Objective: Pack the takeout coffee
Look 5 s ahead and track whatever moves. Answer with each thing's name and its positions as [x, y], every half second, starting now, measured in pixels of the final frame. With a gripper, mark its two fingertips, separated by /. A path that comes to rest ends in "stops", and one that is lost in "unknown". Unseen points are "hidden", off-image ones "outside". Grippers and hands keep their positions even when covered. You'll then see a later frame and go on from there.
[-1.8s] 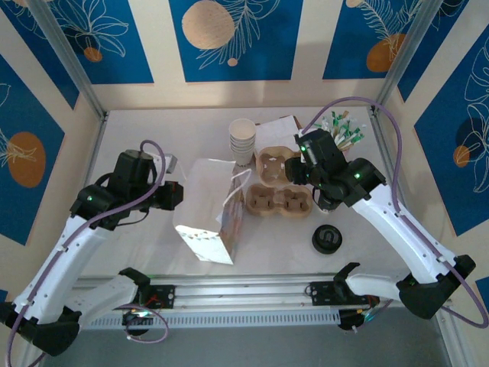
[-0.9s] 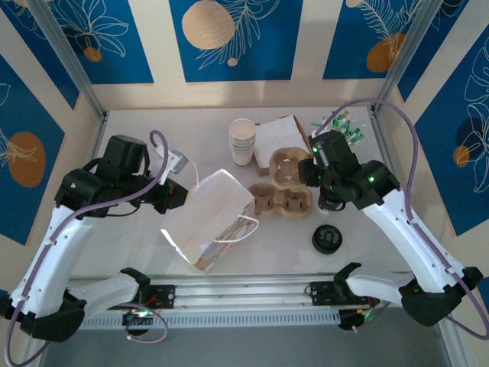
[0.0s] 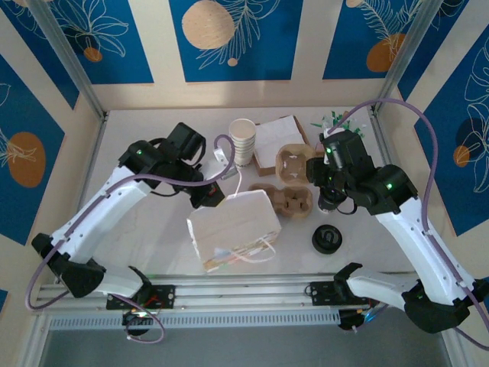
brown pulp cup carrier: [309, 164] [291, 167] [273, 171] [244, 183] [226, 194] [228, 197] [232, 199] [231, 219] [228, 238] stops
robot's left gripper: [224, 200]/[224, 200] [219, 178]/[231, 199] [189, 167]/[213, 187] [159, 185]/[183, 190] [159, 190]/[183, 195] [159, 191]/[184, 196] [158, 192]/[184, 196] [156, 193]/[183, 197] [158, 195]/[184, 198] [160, 200]/[186, 204] [159, 209]/[184, 213]
robot's right gripper: [313, 165]/[326, 164] [305, 165]/[317, 164] [276, 170]/[286, 168] [239, 187]/[249, 184] [223, 196]/[233, 193] [229, 197]/[239, 196] [232, 201]/[242, 199] [230, 205]/[240, 203] stops

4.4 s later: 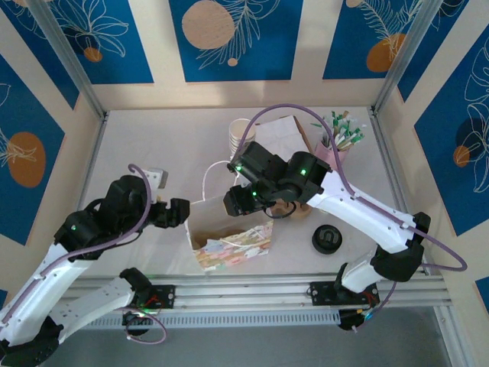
robot's left gripper: [161, 199]/[187, 203] [160, 208]/[184, 211] [158, 212]/[183, 214] [165, 215]/[187, 217] [172, 216]/[191, 218] [174, 216]/[193, 217] [174, 215]/[193, 217] [183, 205]/[202, 209] [194, 196]/[208, 200] [213, 184]/[226, 188] [193, 170]/[216, 175]
robot's right gripper: [229, 208]/[240, 204] [229, 208]/[239, 204] [229, 208]/[239, 204] [229, 208]/[239, 204] [229, 214]/[238, 210] [220, 216]/[226, 213] [224, 219]/[227, 216] [225, 221]/[227, 218] [227, 225]/[227, 223] [233, 232]/[233, 230] [231, 229]/[232, 227]

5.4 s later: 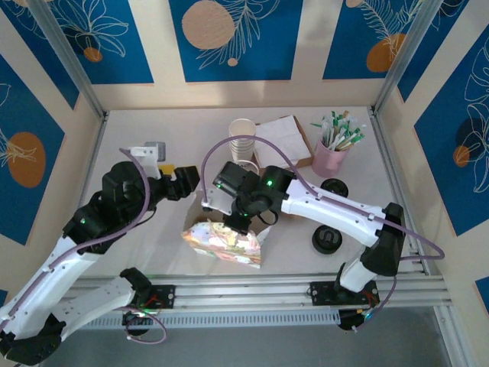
robot's left gripper: [175, 167]/[197, 167] [165, 185]/[184, 183] [164, 192]/[183, 190] [165, 198]/[182, 194] [165, 199]/[182, 195] [160, 199]/[176, 194] [151, 204]/[166, 198] [153, 204]/[168, 198] [155, 205]/[172, 199] [159, 203]/[178, 199] [164, 201]/[184, 200]
robot's right gripper: [228, 223]/[228, 222] [223, 216]/[223, 215] [224, 215]/[224, 214] [221, 218]/[221, 217] [224, 223]/[224, 222] [223, 225]/[223, 224] [216, 228]/[216, 227] [220, 234]/[220, 233] [218, 234]/[218, 233] [216, 226]/[216, 225] [217, 230]/[218, 229]

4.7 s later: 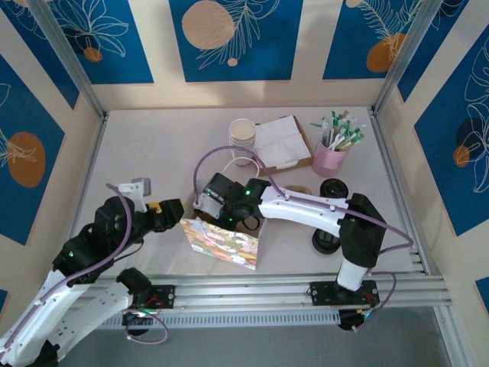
floral paper bag: [225, 226] [227, 224] [228, 222] [228, 221] [228, 220] [228, 220] [228, 220] [227, 220] [222, 215] [210, 202] [200, 193]
brown pulp cup carrier: [225, 232] [227, 231] [227, 230] [227, 229] [227, 229] [227, 229] [227, 229] [227, 229] [220, 222] [205, 207] [193, 195]
robot's left gripper: [162, 203]/[181, 201] [165, 202]/[185, 200] [166, 202]/[186, 201] [168, 202]/[187, 201] [168, 202]/[187, 201] [165, 198]/[186, 198] [176, 196]/[196, 199] [172, 193]/[192, 196] [163, 198]/[184, 200] [152, 200]/[173, 200] [128, 197]/[153, 194]
robot's right gripper: [216, 227]/[217, 227] [217, 229]/[218, 229] [217, 229]/[217, 228] [214, 229]/[215, 228] [213, 218]/[213, 217] [214, 203]/[216, 199] [226, 197]/[232, 189] [244, 194]/[259, 177] [239, 200]/[253, 182] [241, 193]/[242, 192] [225, 176]/[226, 175]

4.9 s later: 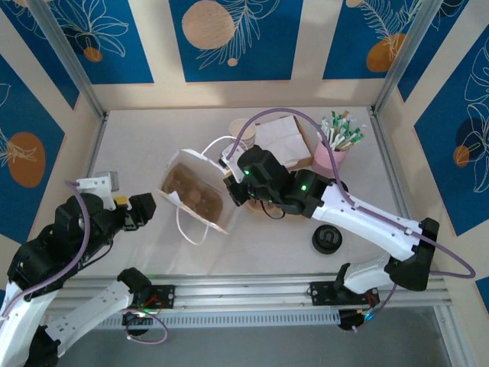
floral paper bag: [201, 192] [195, 195] [188, 199] [185, 202] [190, 213] [199, 230] [202, 232] [203, 230] [208, 220] [199, 219] [199, 219]
brown pulp cup carrier: [193, 195] [190, 196] [186, 197] [185, 198] [191, 212] [201, 235] [203, 239] [203, 239] [204, 231] stops
robot's left gripper: [127, 197]/[151, 194] [136, 196]/[162, 193] [136, 193]/[158, 192] [140, 197]/[153, 196] [154, 197]/[155, 197] [160, 192]/[160, 192] [166, 184]/[166, 184] [146, 172]/[155, 172] [131, 177]/[144, 176] [131, 186]/[149, 184] [135, 188]/[155, 186]
robot's right gripper: [227, 178]/[228, 177] [212, 185]/[213, 185] [214, 192]/[215, 192] [220, 201]/[221, 201] [205, 202]/[209, 200] [201, 202]/[218, 192] [216, 183]/[233, 176] [228, 175]/[229, 175] [240, 165]/[241, 165] [228, 167]/[245, 164] [231, 165]/[260, 158]

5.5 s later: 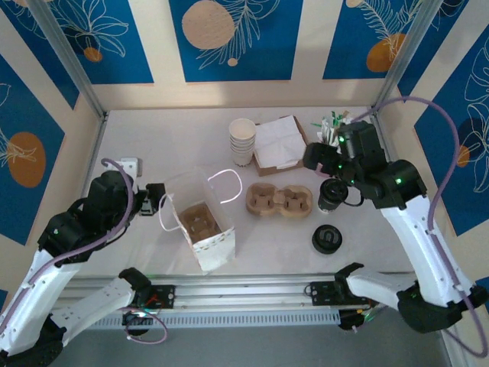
black lidded coffee cup: [332, 196] [332, 196] [332, 196] [332, 196] [332, 196] [332, 196] [334, 175] [300, 163] [245, 168] [209, 183] [205, 188]
robot's left gripper: [138, 185]/[160, 185] [138, 185]/[161, 186] [134, 187]/[159, 188] [133, 186]/[159, 188] [134, 186]/[159, 188] [134, 186]/[159, 187] [130, 183]/[156, 183] [126, 164]/[153, 161] [116, 169]/[138, 157] [124, 185]/[143, 173] [125, 187]/[145, 177]
robot's right gripper: [310, 153]/[342, 160] [325, 176]/[350, 188] [325, 175]/[350, 186] [325, 181]/[348, 191] [325, 184]/[346, 192] [326, 184]/[346, 192] [331, 168]/[351, 174] [300, 160]/[322, 157] [247, 171]/[269, 157] [201, 194]/[221, 176] [187, 209]/[206, 194]

